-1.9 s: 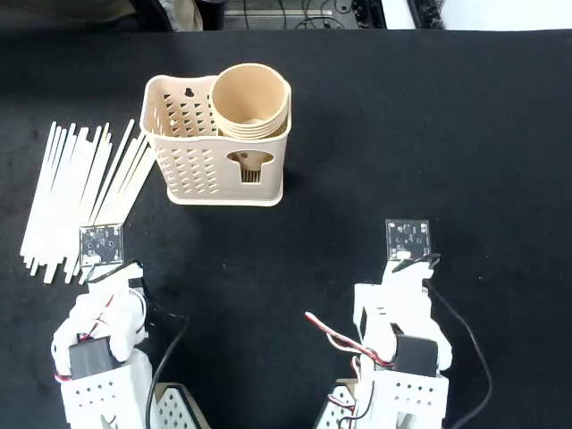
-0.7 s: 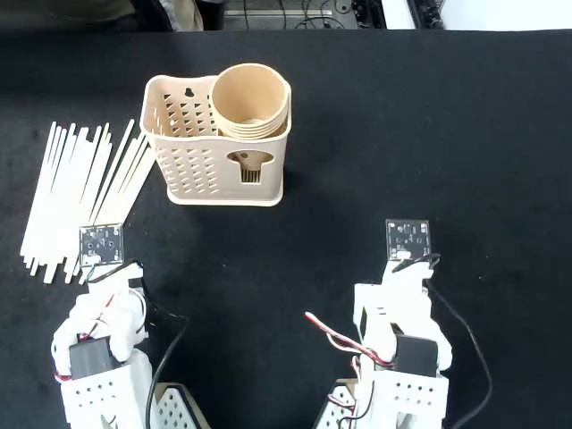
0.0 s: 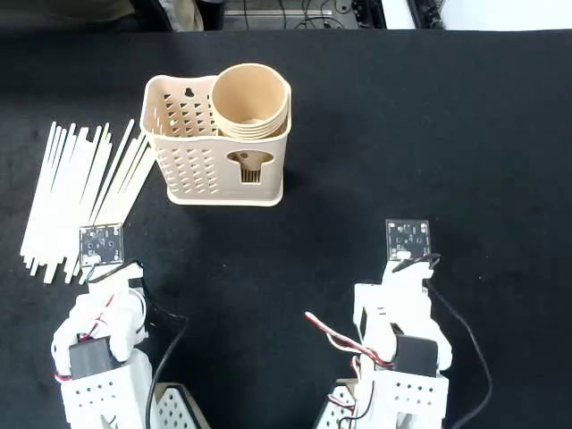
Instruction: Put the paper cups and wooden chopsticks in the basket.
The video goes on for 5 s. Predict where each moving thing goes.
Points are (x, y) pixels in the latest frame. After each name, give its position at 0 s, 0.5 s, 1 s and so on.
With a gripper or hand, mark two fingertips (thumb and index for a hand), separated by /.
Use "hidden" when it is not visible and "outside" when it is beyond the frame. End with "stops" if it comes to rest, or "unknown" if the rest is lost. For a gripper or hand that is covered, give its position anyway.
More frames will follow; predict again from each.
beige plastic basket: (217, 140) (217, 140) (217, 140) (217, 140) (217, 140) (217, 140) (217, 140) (218, 141) (216, 151) (210, 158) (210, 155)
brown paper cup: (249, 114) (249, 114) (249, 114) (249, 114) (249, 114) (249, 114) (249, 114) (250, 114) (248, 130) (347, 143) (428, 192)
brown paper cup: (249, 118) (249, 118) (249, 118) (249, 118) (249, 118) (249, 118) (249, 118) (250, 119) (247, 135) (345, 140) (422, 179)
brown paper cup: (250, 122) (250, 122) (250, 122) (250, 122) (250, 122) (250, 122) (250, 122) (250, 124) (247, 138) (343, 138) (414, 168)
brown paper cup: (250, 126) (250, 126) (250, 126) (250, 126) (250, 126) (250, 126) (250, 126) (250, 127) (247, 141) (342, 137) (411, 164)
brown paper cup: (250, 131) (250, 131) (250, 131) (250, 131) (250, 131) (250, 131) (250, 131) (250, 131) (247, 144) (340, 134) (406, 153)
left gripper: (100, 268)/(111, 270) (100, 268)/(111, 270) (92, 252)/(102, 254) (49, 174)/(60, 173) (7, 95)/(18, 93) (189, 59)/(188, 46) (198, 77)/(199, 65) (208, 103)/(207, 91) (191, 141)/(182, 136) (174, 157)/(160, 159) (184, 158)/(179, 152)
hand on the right: outside outside outside outside outside (444, 259)/(431, 238) (472, 301)/(455, 276) (353, 186)/(357, 166) (271, 121)/(282, 95) (377, 134)/(377, 102) (443, 179)/(441, 155)

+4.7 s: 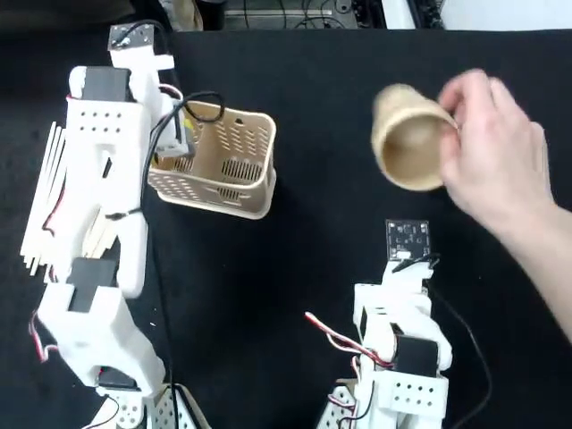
beige plastic basket: (207, 158) (211, 153) (210, 155) (210, 155) (210, 155) (204, 156) (189, 206) (193, 226) (212, 181) (207, 167) (207, 162)
brown paper cup: (415, 144) (436, 223) (478, 261) (507, 264) stops
brown paper cup: (412, 138) (428, 207) (467, 244) (499, 235) stops
brown paper cup: (408, 131) (417, 192) (435, 209) (450, 190) (445, 188) stops
brown paper cup: (407, 128) (415, 188) (431, 206) (446, 188) (441, 185) stops
brown paper cup: (404, 122) (407, 173) (402, 181) (411, 166) stops
left gripper: (172, 157)/(157, 160) (193, 159)/(194, 147) (181, 147)/(182, 138) (122, 122)/(122, 112) (134, 124)/(135, 115) (179, 149)/(183, 137) (199, 213)/(204, 202) (228, 231)/(232, 221) (268, 174)/(272, 164) (279, 127)/(281, 118) (198, 110)/(200, 100)
right gripper: (391, 268)/(402, 268) (391, 268)/(402, 268) (391, 268)/(402, 268) (391, 268)/(402, 268) (391, 268)/(402, 268) (391, 268)/(402, 268) (391, 268)/(402, 268) (391, 268)/(402, 268) (391, 268)/(402, 268) (390, 270)/(401, 270) (432, 262)/(459, 254)
hand on the right: (447, 132)/(442, 101) (441, 211)/(440, 190) (518, 257)/(509, 235) (522, 253)/(538, 248) outside outside outside outside outside outside outside

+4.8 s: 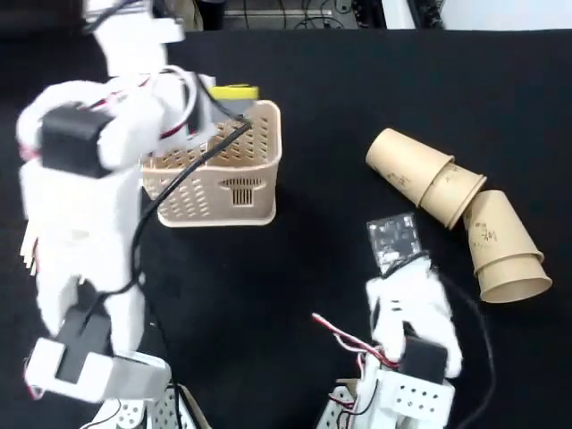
brown paper cup: (508, 261) (508, 261) (501, 258) (495, 255) (476, 225) (448, 177) (390, 154) (313, 148) (235, 141) (235, 141) (204, 131)
brown paper cup: (500, 235) (500, 235) (497, 235) (494, 235) (476, 211) (447, 171) (390, 151) (312, 144) (235, 138) (235, 138) (206, 131)
left gripper: (256, 101)/(258, 90) (111, 123)/(113, 114) (117, 144)/(118, 134) (123, 164)/(124, 154) (125, 173)/(125, 162) (124, 174)/(125, 163) (124, 182)/(125, 171) (126, 196)/(125, 184) (127, 209)/(126, 198) stops
right gripper: (393, 265)/(409, 261) (490, 259)/(533, 243) (494, 257)/(529, 244) (499, 255)/(525, 245) (490, 223)/(511, 215) (473, 169)/(491, 164) (418, 141)/(433, 135) (336, 130)/(350, 122) (255, 120)/(267, 109) (238, 105)/(257, 97) (217, 121)/(230, 107)

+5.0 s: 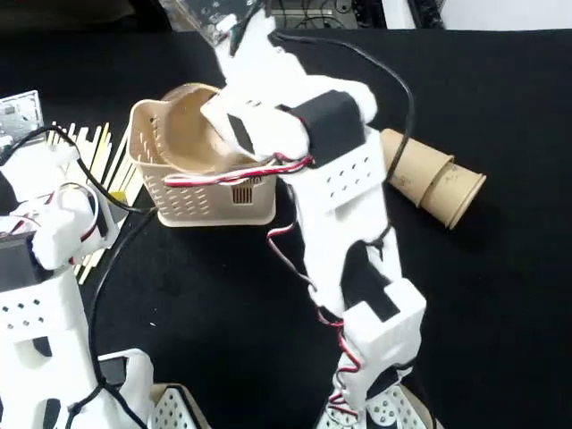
brown paper cup: (204, 131) (224, 140) (239, 139) stops
brown paper cup: (206, 131) (226, 143) (240, 143) stops
brown paper cup: (444, 188) (444, 188) (444, 188) (444, 188) (457, 181) (470, 175) (469, 161) (411, 115) (351, 94) (289, 109) (261, 102)
brown paper cup: (440, 185) (440, 185) (440, 185) (440, 185) (453, 179) (465, 174) (464, 160) (405, 115) (345, 95) (285, 111) (258, 105)
brown paper cup: (409, 165) (409, 165) (409, 165) (409, 165) (424, 161) (438, 156) (450, 152) hidden hidden (446, 165) (445, 165)
left gripper: (127, 207)/(126, 196) (127, 207)/(126, 196) (127, 207)/(126, 196) (129, 211)/(128, 199) (129, 212)/(128, 200) (130, 212)/(129, 201) (134, 214)/(133, 203) (150, 222)/(149, 211) (152, 224)/(152, 213) (134, 218)/(133, 206) (126, 214)/(125, 202)
right gripper: (217, 121)/(230, 107) (243, 134)/(257, 120) (295, 94)/(322, 82) (450, 165)/(487, 168) (456, 169)/(486, 163) (462, 172)/(485, 158) (454, 169)/(474, 147) (389, 143)/(424, 111) (328, 128)/(370, 92) (271, 132)/(311, 98) (240, 114)/(279, 85)

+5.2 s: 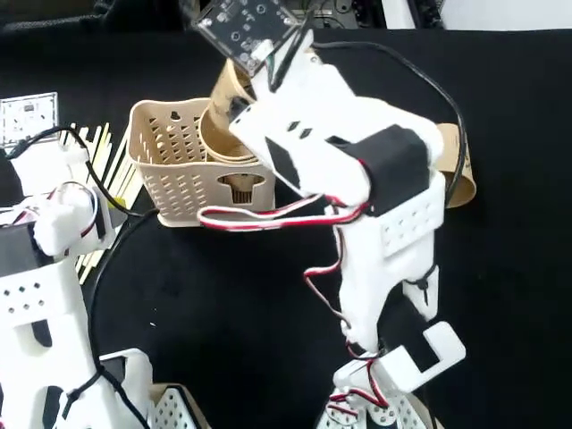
brown paper cup: (259, 93) (252, 105) (247, 113) (242, 121) (238, 129) stops
brown paper cup: (256, 97) (248, 109) (245, 117) (242, 125) (239, 133) stops
brown paper cup: (445, 165) (445, 165) (444, 165) (442, 165) (441, 165) (440, 166) (429, 176) (338, 122) (241, 86) (223, 122) (244, 113)
left gripper: (126, 213)/(125, 201) (126, 213)/(125, 201) (127, 214)/(126, 202) (127, 215)/(126, 203) (128, 216)/(127, 205) (130, 234)/(130, 223) (130, 238)/(130, 227) (130, 238)/(130, 227) (132, 248)/(131, 236) (132, 248)/(131, 236) (138, 265)/(139, 255)
right gripper: (234, 100)/(273, 75) (240, 123)/(275, 93) (307, 142)/(341, 119) (375, 160)/(406, 144) (443, 179)/(472, 170) (444, 183)/(463, 177) (450, 163)/(462, 157) (372, 114)/(385, 107) (277, 64)/(290, 57) (251, 98)/(263, 90) (253, 100)/(265, 90)

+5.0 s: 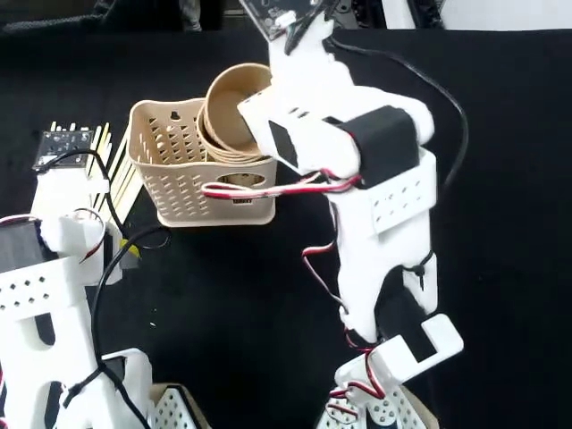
brown paper cup: (244, 113) (219, 113) (228, 112) (235, 125) stops
wooden chopstick: (69, 198) (69, 198) (69, 198) (69, 198) (62, 195) (52, 147) (57, 105) (88, 89) (118, 72) (149, 76) (179, 111)
wooden chopstick: (57, 197) (57, 197) (57, 197) (57, 197) (53, 192) (54, 159) (65, 131) (88, 120) (111, 109) (144, 105) (191, 112)
left gripper: (138, 265)/(139, 255) (133, 255)/(135, 244) (101, 241)/(102, 230) (55, 212)/(55, 197) (66, 201)/(78, 195) (59, 167)/(71, 159) (65, 137)/(74, 126) (98, 121)/(103, 110) (130, 106)/(133, 94) (148, 96)/(148, 82) (143, 93)/(143, 78)
right gripper: (253, 100)/(265, 90) (223, 102)/(236, 89) (222, 65)/(248, 54) (262, 48)/(288, 39) (289, 59)/(309, 50) (295, 64)/(312, 55) (300, 68)/(316, 59) (314, 72)/(329, 64) (327, 76)/(341, 69) (341, 83)/(354, 76) (354, 94)/(367, 88)

